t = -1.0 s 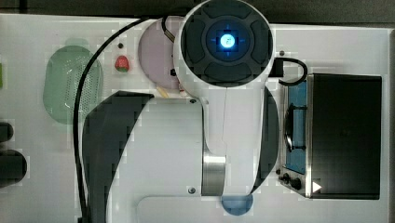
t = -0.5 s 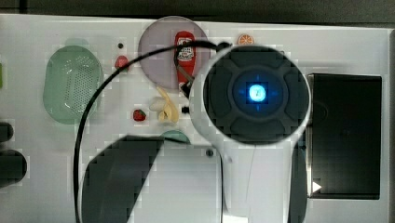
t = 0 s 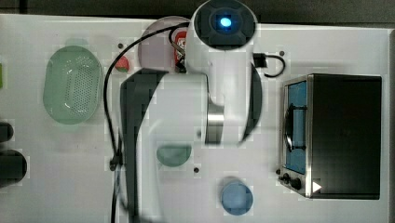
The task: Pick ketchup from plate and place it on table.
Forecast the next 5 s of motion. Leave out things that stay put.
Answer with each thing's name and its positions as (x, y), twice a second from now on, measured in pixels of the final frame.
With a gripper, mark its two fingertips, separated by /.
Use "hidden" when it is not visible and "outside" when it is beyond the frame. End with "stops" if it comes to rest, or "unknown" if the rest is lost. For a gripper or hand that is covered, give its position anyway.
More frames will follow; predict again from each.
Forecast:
red ketchup bottle: (185, 61) (185, 61) (185, 61) hidden hidden hidden hidden hidden hidden (237, 102) hidden
gripper: (220, 102)/(191, 79) (209, 99)/(182, 88) (205, 82)/(178, 76) (202, 69)/(177, 65) (198, 65)/(174, 61) (197, 59)/(177, 56) (196, 60)/(179, 57) (201, 66)/(181, 62) (234, 58)/(207, 49) (246, 111)/(224, 102) (227, 143)/(209, 136)

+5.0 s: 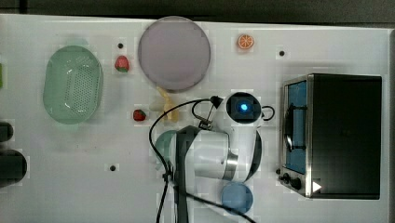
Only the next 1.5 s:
gripper: (229, 142)/(210, 134) (224, 139)/(202, 131) (227, 130)/(201, 121) (233, 110)/(205, 89)

